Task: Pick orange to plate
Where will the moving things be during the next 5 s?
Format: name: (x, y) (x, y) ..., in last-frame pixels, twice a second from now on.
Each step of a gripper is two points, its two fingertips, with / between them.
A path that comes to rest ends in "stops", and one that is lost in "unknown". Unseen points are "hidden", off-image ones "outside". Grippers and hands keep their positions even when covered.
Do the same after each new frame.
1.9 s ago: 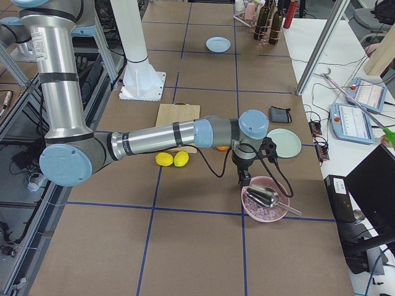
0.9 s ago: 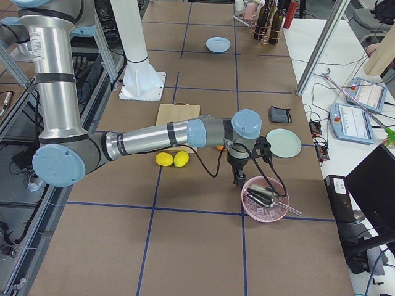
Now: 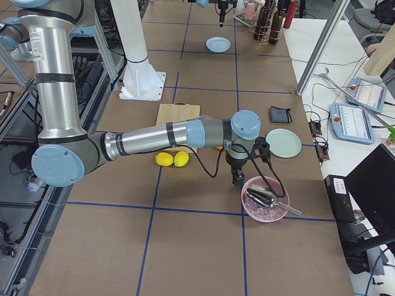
light blue plate: (218, 44) (218, 44) (218, 44) (217, 51) (216, 62) (215, 73) (213, 85) stops
left gripper: (221, 27)/(222, 24) (218, 34)/(219, 31) (216, 41)/(216, 38) (215, 47)/(215, 46) (215, 57)/(215, 55) (214, 67)/(214, 65) (212, 78)/(212, 76) (212, 78)/(212, 75) (213, 78)/(213, 74) stops
right gripper: (238, 186)/(236, 179) (238, 186)/(236, 179) (238, 186)/(236, 179) (239, 186)/(237, 179) (239, 185)/(237, 178) (239, 184)/(238, 178) (240, 182)/(238, 176) (242, 179)/(240, 172) (241, 171)/(239, 163) (233, 156)/(232, 148) (227, 151)/(227, 142)

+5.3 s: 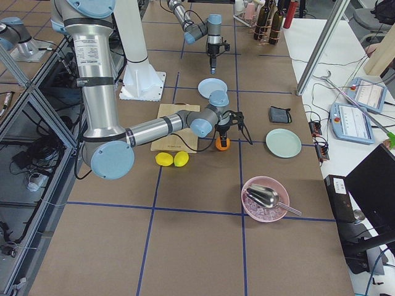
orange: (222, 144) (222, 144) (223, 144) (226, 133) (220, 103) (216, 87) stops
left gripper: (213, 74)/(213, 70) (213, 74)/(213, 70) (213, 74)/(213, 70) (213, 72)/(213, 68) (215, 55)/(215, 52) (217, 44)/(217, 41) (218, 40)/(218, 37) stops
right gripper: (223, 147)/(223, 138) (222, 151)/(222, 141) (221, 150)/(223, 141) (224, 140)/(226, 130) (217, 109)/(221, 101) (212, 93)/(218, 86) (210, 91)/(217, 84) (210, 92)/(217, 86) (209, 90)/(215, 84) (208, 88)/(213, 82) (211, 93)/(214, 87)

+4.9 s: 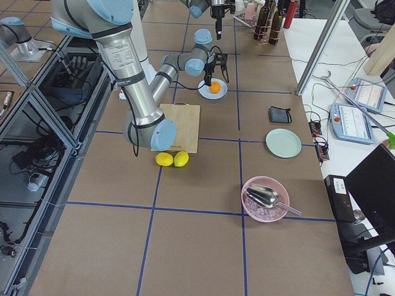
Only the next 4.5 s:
right gripper: (207, 86)/(211, 80) (223, 119)/(224, 113) (238, 152)/(237, 145) (248, 181)/(245, 174) (246, 203)/(242, 197) (247, 208)/(244, 201) (249, 209)/(246, 202) (249, 209)/(246, 201) stops

